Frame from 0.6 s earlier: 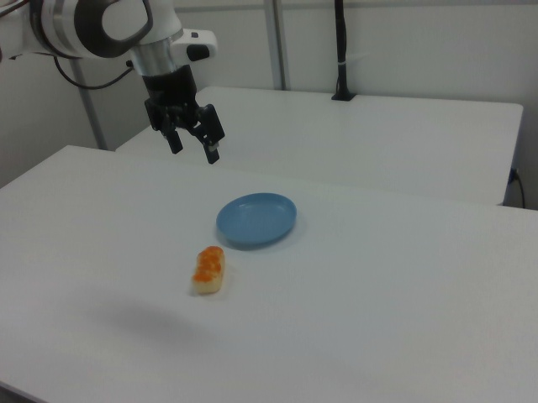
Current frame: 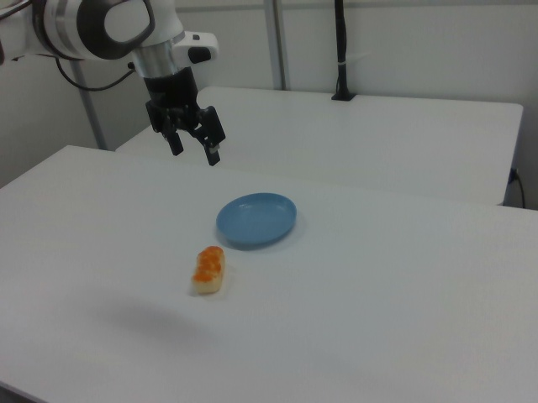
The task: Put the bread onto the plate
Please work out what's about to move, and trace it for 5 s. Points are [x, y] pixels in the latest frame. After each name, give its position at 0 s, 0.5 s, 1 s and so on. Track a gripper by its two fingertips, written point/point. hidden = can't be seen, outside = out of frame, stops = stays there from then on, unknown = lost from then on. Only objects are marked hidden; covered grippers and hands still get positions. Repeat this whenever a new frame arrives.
orange-topped bread roll: [208, 269] [208, 269] [208, 269] [208, 269] [208, 269] [208, 270] [206, 270] [205, 270] [216, 255] [231, 236] [245, 218]
gripper: [214, 163]/[180, 154] [214, 163]/[180, 155] [216, 164]/[179, 158] [215, 166]/[177, 161] [204, 206]/[166, 204] [218, 244]/[180, 243] [224, 261]/[186, 261] [218, 275]/[191, 276] [223, 245]/[208, 245] [243, 215]/[231, 212] [253, 217]/[241, 214]

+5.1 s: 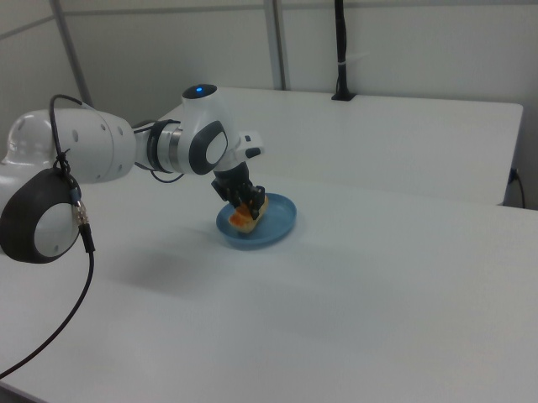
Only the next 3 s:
gripper: [254, 218]/[242, 214] [264, 216]/[235, 209] [258, 194]/[230, 186] [222, 163]/[197, 152] [204, 156]/[176, 149] [208, 161]/[174, 156] [207, 156]/[174, 150]

